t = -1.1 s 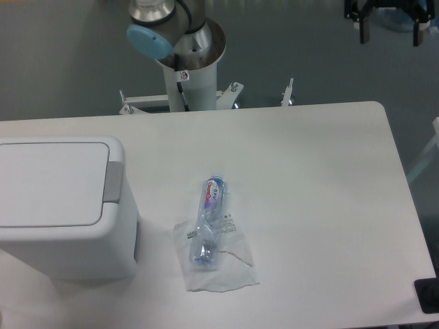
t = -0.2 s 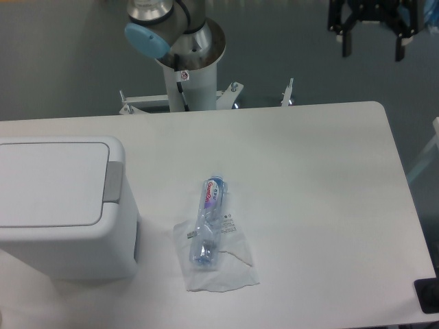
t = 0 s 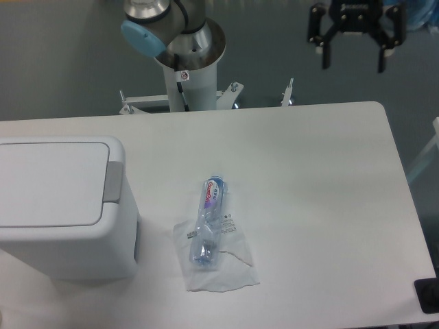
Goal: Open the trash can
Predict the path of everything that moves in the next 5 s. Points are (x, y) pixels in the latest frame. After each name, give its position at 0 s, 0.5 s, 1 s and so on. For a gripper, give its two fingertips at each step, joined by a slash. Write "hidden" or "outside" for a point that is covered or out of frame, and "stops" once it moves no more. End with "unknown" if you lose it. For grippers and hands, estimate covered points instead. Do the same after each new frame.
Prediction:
white trash can lid: (52, 184) (52, 184) (52, 184) (52, 184) (52, 184) (52, 184) (52, 184) (52, 184) (46, 177) (19, 147) (4, 130)
gripper: (385, 68)/(334, 65) (331, 92)/(278, 91) (269, 124)/(217, 122) (237, 153)/(186, 153) (217, 166)/(165, 164) (192, 182)/(140, 179) (176, 186)/(124, 182) (174, 188)/(122, 184) stops

